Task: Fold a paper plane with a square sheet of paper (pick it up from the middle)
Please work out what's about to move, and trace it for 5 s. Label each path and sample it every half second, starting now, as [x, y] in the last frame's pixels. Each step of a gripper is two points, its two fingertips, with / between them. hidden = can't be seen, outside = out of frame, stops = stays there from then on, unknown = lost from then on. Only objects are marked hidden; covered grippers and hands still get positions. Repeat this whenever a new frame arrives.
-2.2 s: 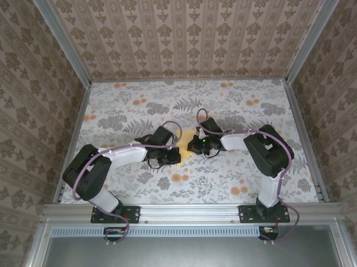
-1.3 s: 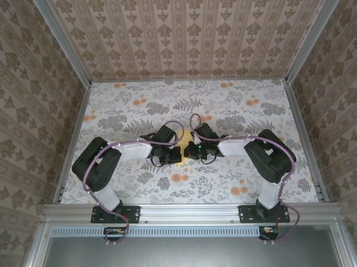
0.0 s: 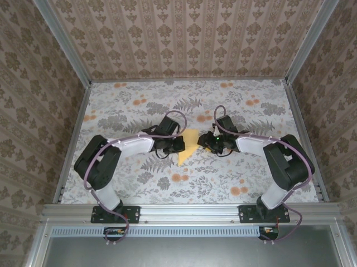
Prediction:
yellow paper sheet: [188, 144] [188, 144] [188, 144] [188, 144] [189, 142] [200, 137] [202, 139] [201, 141] [201, 141] [203, 143] [204, 145]
robot's left gripper: [182, 148]/[183, 148] [179, 150]/[179, 150] [179, 150]/[179, 150] [179, 150]/[179, 150] [177, 147]/[180, 147] [164, 132]/[178, 131] [180, 140]/[192, 148] [190, 145]/[198, 154] [193, 148]/[197, 152] [195, 148]/[196, 150] [195, 147]/[196, 148]
robot's right gripper: [198, 144]/[203, 148] [197, 146]/[203, 150] [194, 145]/[199, 148] [191, 143]/[194, 146] [191, 147]/[191, 147] [202, 137]/[202, 138] [205, 146]/[205, 146] [204, 143]/[204, 143] [203, 144]/[203, 144] [201, 141]/[205, 147] [203, 135]/[210, 142]

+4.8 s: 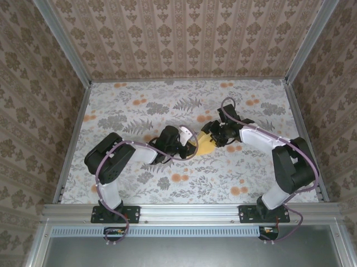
robot's left gripper: [195, 146]/[196, 147] [195, 148]/[196, 149] [195, 151]/[195, 151] [195, 150]/[195, 150] [195, 150]/[197, 150] [188, 143]/[192, 143] [190, 146]/[195, 146] [195, 148]/[198, 147] stops
robot's right gripper: [203, 133]/[210, 141] [202, 139]/[208, 144] [201, 142]/[207, 146] stops

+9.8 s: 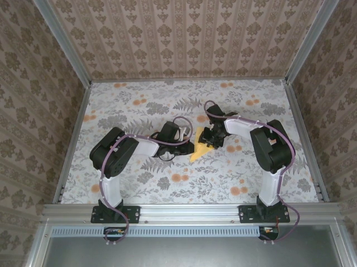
robot's right gripper: [202, 145]/[209, 148] [201, 145]/[208, 148] [202, 142]/[209, 145] [201, 143]/[201, 143] [198, 145]/[198, 145] [204, 139]/[204, 139] [206, 137]/[206, 137] [199, 145]/[199, 145] [211, 131]/[211, 131] [217, 126]/[217, 126] [199, 145]/[199, 145]

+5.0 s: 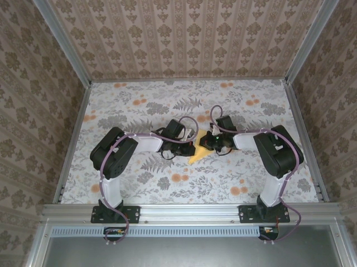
robot's left gripper: [194, 154]/[194, 154] [194, 153]/[194, 153] [196, 155]/[196, 155] [195, 160]/[195, 160] [193, 161]/[194, 161] [190, 155]/[190, 155] [194, 155]/[195, 155] [192, 162]/[192, 162] [187, 155]/[187, 155] [188, 160]/[188, 160] [188, 162]/[188, 162]
robot's right gripper: [199, 145]/[199, 145] [199, 146]/[200, 146] [199, 146]/[200, 146] [199, 146]/[200, 146] [199, 146]/[199, 146] [199, 146]/[199, 146] [199, 146]/[199, 146] [199, 146]/[199, 146] [197, 146]/[198, 146] [196, 147]/[197, 147] [194, 150]/[194, 151]

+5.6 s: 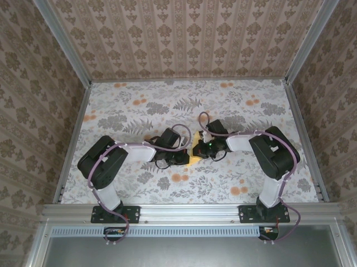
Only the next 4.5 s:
yellow paper sheet: [199, 147] [201, 146] [202, 146] [201, 146] [200, 146] [199, 146] [197, 144] [192, 132] [183, 119] [183, 121]
robot's left gripper: [188, 162]/[188, 162] [189, 162]/[189, 162] [184, 152]/[193, 152] [164, 144]/[179, 139] [173, 145]/[186, 142] [173, 144]/[186, 141] [169, 144]/[182, 139] [168, 141]/[179, 134] [177, 133]/[181, 127] [180, 129]/[181, 128]
robot's right gripper: [193, 155]/[193, 155] [207, 139]/[207, 139] [212, 133]/[217, 137] [201, 143]/[208, 149] [198, 142]/[204, 147] [196, 138]/[200, 142] [193, 145]/[195, 146] [187, 130]/[187, 130] [179, 119]/[179, 119] [178, 121]/[179, 122]

